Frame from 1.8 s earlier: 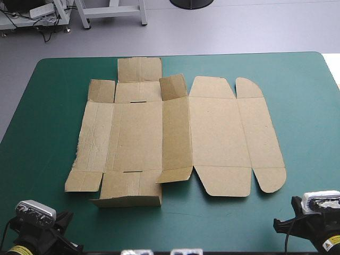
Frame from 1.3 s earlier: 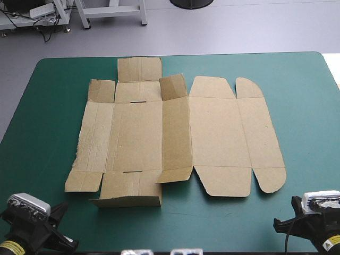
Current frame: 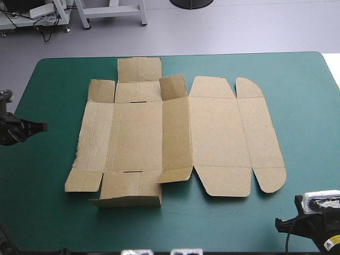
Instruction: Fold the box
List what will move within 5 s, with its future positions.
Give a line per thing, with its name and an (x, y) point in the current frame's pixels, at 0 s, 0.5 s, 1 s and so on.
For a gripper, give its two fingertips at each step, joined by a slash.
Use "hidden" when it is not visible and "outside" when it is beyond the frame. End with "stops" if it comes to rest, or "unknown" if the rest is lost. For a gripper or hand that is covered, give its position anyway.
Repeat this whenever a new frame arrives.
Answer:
brown cardboard box: (174, 136) (174, 136) (174, 136) (177, 136) (181, 135) (187, 128) (204, 129) (199, 144) (192, 161) (189, 169) (186, 173)
left gripper: (47, 126)/(45, 130) (67, 136)/(62, 141) (87, 147)/(80, 153) (94, 146)/(88, 151) (102, 145)/(99, 148) (112, 124)/(110, 126) (127, 109)/(124, 111) (141, 110)/(138, 110) (163, 118)/(162, 116) (160, 130)/(160, 128) (154, 142)/(154, 139)
right gripper: (295, 196)/(300, 196) (297, 196)/(301, 195) (298, 196)/(303, 195) (298, 196)/(303, 195) (298, 196)/(303, 195) (298, 196)/(303, 195) (298, 196)/(303, 195) (298, 196)/(303, 195) (298, 196)/(303, 195) (302, 186)/(307, 185) (296, 142)/(300, 139)

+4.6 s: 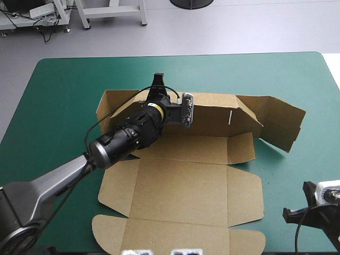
brown cardboard box: (189, 171) (185, 173) (184, 173) (184, 173) (183, 173) (177, 170) (174, 170) (171, 170) (167, 171) stops
left gripper: (158, 134)/(158, 131) (152, 145)/(152, 142) (152, 147)/(152, 144) (152, 147)/(152, 144) (152, 147)/(152, 144) (152, 147)/(152, 144) (155, 146)/(155, 143) stops
right gripper: (304, 183)/(309, 182) (292, 125)/(295, 122) (257, 76)/(258, 73) (256, 91)/(256, 88) (254, 106)/(254, 102) (251, 117)/(251, 113) (251, 122)/(251, 119) (247, 130)/(247, 127) (241, 142)/(241, 139) (235, 151)/(235, 148) (229, 160)/(229, 157)

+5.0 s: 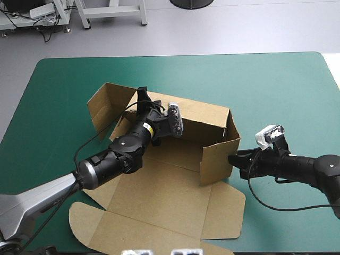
brown cardboard box: (165, 171) (164, 171) (166, 171) (173, 172) (174, 171) (176, 169) (180, 168) (188, 171) (192, 171) (190, 167) (189, 164)
left gripper: (157, 145)/(156, 142) (157, 145)/(156, 141) (157, 144)/(156, 141) (158, 143)/(159, 132) (158, 137)/(165, 94) (127, 78)/(132, 65) (102, 58)/(106, 61) (86, 87)/(87, 90) (78, 105)/(78, 108) (80, 109)/(80, 112) (82, 114)/(82, 117)
right gripper: (228, 160)/(228, 157) (225, 157)/(225, 154) (216, 150)/(216, 147) (223, 139)/(224, 136) (225, 138)/(226, 134) (225, 131)/(228, 128) (225, 125)/(230, 123) (224, 122)/(230, 120) (223, 113)/(230, 111) (221, 99)/(229, 97) (219, 86)/(227, 84)

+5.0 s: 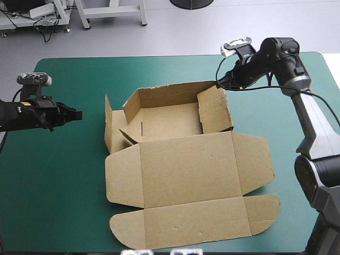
brown cardboard box: (189, 164) (189, 164) (189, 164) (190, 161) (194, 149) (202, 128) (211, 106) (210, 116) (212, 122) (213, 121) (217, 112)
left gripper: (82, 114)/(82, 117) (82, 114)/(82, 117) (82, 115)/(82, 118) (82, 115)/(82, 118) (85, 107)/(85, 110) (89, 89)/(90, 92) (94, 71)/(95, 74) (103, 75)/(104, 79) (107, 78)/(108, 81) (107, 75)/(108, 78) (97, 70)/(98, 73)
right gripper: (219, 85)/(227, 83) (218, 99)/(227, 97) (218, 113)/(227, 110) (215, 112)/(224, 110) (224, 96)/(230, 96) (250, 74)/(255, 75) (275, 53)/(280, 54) (273, 62)/(278, 65) (272, 68)/(277, 71) (273, 67)/(279, 70) (274, 66)/(279, 69)

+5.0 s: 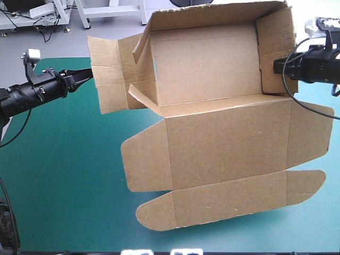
brown cardboard box: (217, 112) (206, 110) (199, 120) (195, 116) (194, 112) (194, 114) (194, 113) (188, 114) (177, 118) (168, 124) (170, 159)
left gripper: (97, 70)/(97, 73) (91, 75)/(92, 78) (95, 76)/(95, 79) (98, 73)/(99, 76) (111, 76)/(112, 79) (124, 78)/(124, 81) (127, 76)/(128, 81) (129, 80)/(127, 86) (124, 81)/(120, 88) (120, 82)/(115, 92) (135, 107)/(114, 113)
right gripper: (274, 66)/(279, 69) (268, 57)/(273, 60) (253, 61)/(259, 64) (243, 62)/(248, 63) (232, 62)/(237, 63) (225, 64)/(230, 64) (224, 63)/(229, 64) (215, 68)/(221, 68) (208, 75)/(215, 75) (204, 82)/(211, 82) (203, 102)/(210, 102)

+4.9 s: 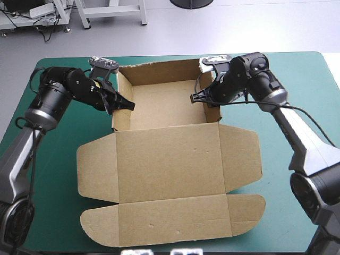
brown cardboard box: (171, 158) (169, 163) (171, 163) (173, 162) (174, 162) (174, 161) (174, 161) (174, 161) (206, 153) (249, 142) (287, 133)
left gripper: (134, 106)/(114, 112) (140, 111)/(118, 117) (139, 112)/(118, 115) (137, 112)/(118, 114) (135, 112)/(118, 113) (132, 86)/(118, 89) (69, 138)/(78, 144) (52, 196)/(67, 201) (52, 210)/(66, 214) (50, 209)/(64, 214) (49, 209)/(63, 214)
right gripper: (203, 99)/(210, 99) (202, 113)/(208, 113) (202, 113)/(210, 111) (202, 112)/(213, 109) (202, 111)/(215, 107) (198, 99)/(213, 96) (198, 94)/(213, 92) (200, 101)/(215, 97) (240, 102)/(251, 100) (292, 101)/(298, 100) (338, 99)/(339, 101)

